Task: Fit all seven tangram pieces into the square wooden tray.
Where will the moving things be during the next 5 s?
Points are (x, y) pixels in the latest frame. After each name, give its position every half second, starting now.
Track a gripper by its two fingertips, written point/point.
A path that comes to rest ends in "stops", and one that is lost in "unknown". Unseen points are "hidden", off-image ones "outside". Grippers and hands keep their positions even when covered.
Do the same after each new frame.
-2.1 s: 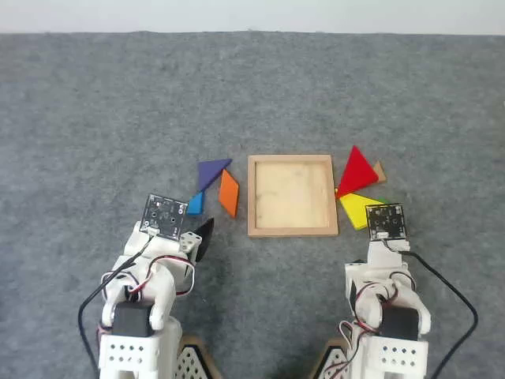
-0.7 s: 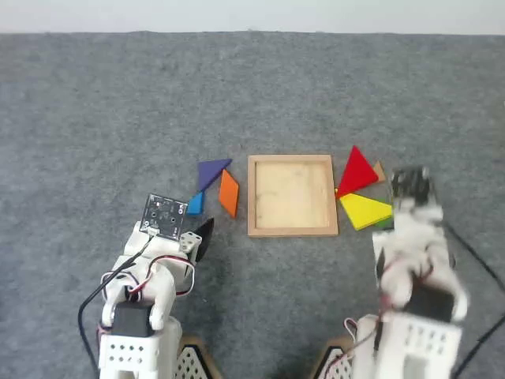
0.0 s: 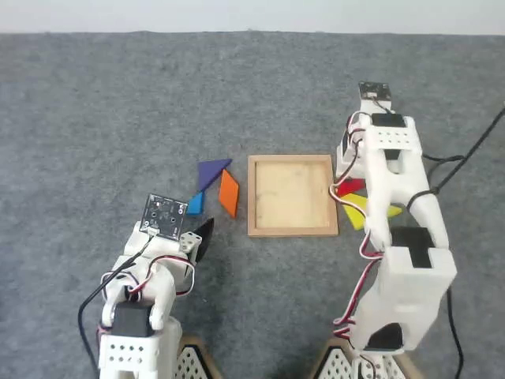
red large triangle: (357, 174) (358, 174) (357, 178) (290, 250) (290, 250) hidden hidden hidden hidden (295, 251) (297, 251)
right gripper: (361, 164)/(383, 162) (360, 161)/(385, 158) (358, 172)/(380, 169) (361, 180)/(374, 178) (350, 155)/(363, 152) (298, 243)/(309, 232) (290, 261)/(304, 244) (292, 259)/(307, 240) (295, 260)/(310, 239) (299, 261)/(312, 239) (302, 263)/(311, 238)

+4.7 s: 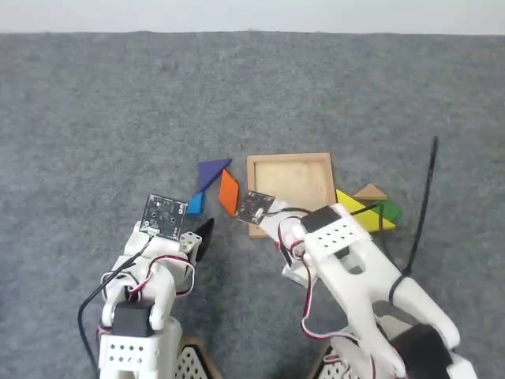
red large triangle: (295, 251) (298, 252) (300, 252) hidden hidden hidden hidden hidden hidden (309, 268) (319, 278)
right gripper: (300, 261)/(312, 238) (304, 263)/(310, 237) (306, 266)/(309, 238) (304, 269)/(309, 242) (302, 273)/(309, 246) (300, 270)/(309, 245) (296, 266)/(307, 242) (289, 258)/(301, 238) (291, 259)/(300, 242) (296, 261)/(303, 246) (309, 272)/(312, 251)

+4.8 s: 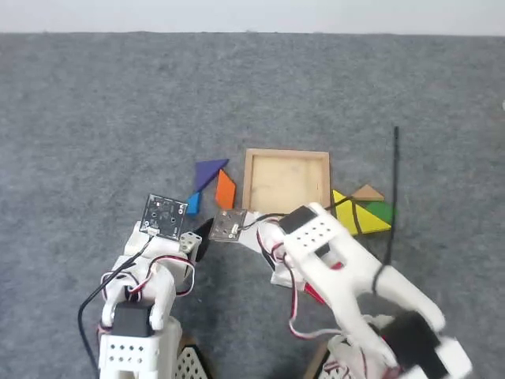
red large triangle: (320, 278) (319, 278) (318, 279) hidden hidden hidden (359, 267) (408, 259) (417, 253) (415, 248) (413, 244)
right gripper: (303, 267)/(308, 248) (319, 279)/(319, 255) (332, 290)/(327, 263) (333, 295)/(328, 272) (333, 293)/(329, 275) (339, 289)/(337, 271) (372, 274)/(375, 257) (422, 267)/(433, 253) (429, 265)/(442, 250) (425, 264)/(439, 247) (423, 256)/(439, 237)

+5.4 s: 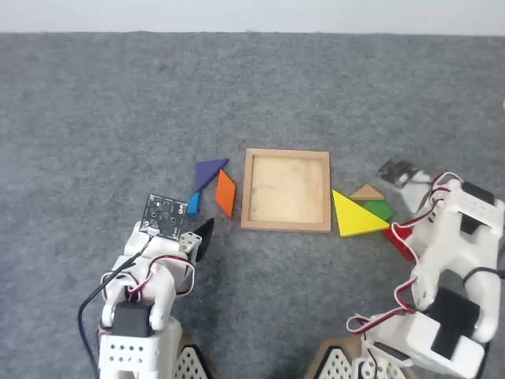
red large triangle: (411, 242) (412, 242) (412, 242) (422, 243) (438, 244) (454, 246) (458, 258) (461, 259) (465, 258) (466, 258) (468, 256)
right gripper: (423, 248)/(440, 227) (424, 251)/(436, 229) (424, 255)/(431, 231) (431, 254)/(437, 233) (441, 251)/(450, 234) (451, 249)/(463, 235) (443, 239)/(464, 224) (450, 251)/(472, 236) (454, 259)/(475, 245) (456, 260)/(474, 247) (459, 257)/(475, 245)

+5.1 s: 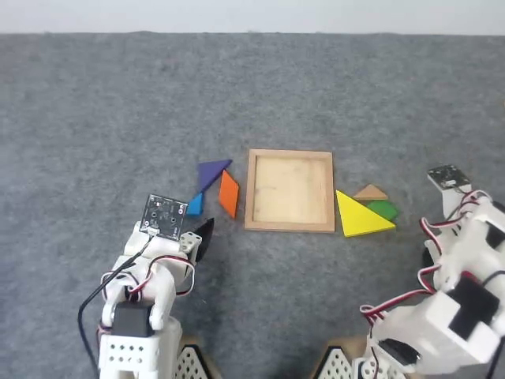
red large triangle: (469, 255) (440, 238) hidden hidden (269, 165) stops
right gripper: (460, 256)/(476, 245) (433, 238)/(449, 227) (346, 193)/(358, 179) (297, 173)/(305, 157) (289, 170)/(294, 148) (299, 158)/(307, 141) (290, 155)/(301, 143) (287, 165)/(297, 155) (285, 174)/(294, 167) (300, 171)/(308, 165) (300, 161)/(308, 156)

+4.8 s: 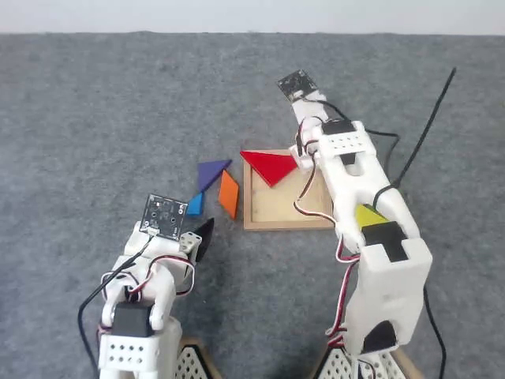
red large triangle: (273, 165) (273, 165) (273, 165) (272, 166) hidden hidden hidden hidden (286, 170) stops
right gripper: (313, 162)/(321, 156) (279, 160)/(287, 155) (278, 161)/(285, 155) (276, 161)/(284, 155) (257, 159)/(265, 153) (249, 162)/(257, 156) (281, 168)/(289, 162) (321, 174)/(329, 169) (362, 183)/(370, 178) (363, 210)/(373, 199) (354, 229)/(368, 210)

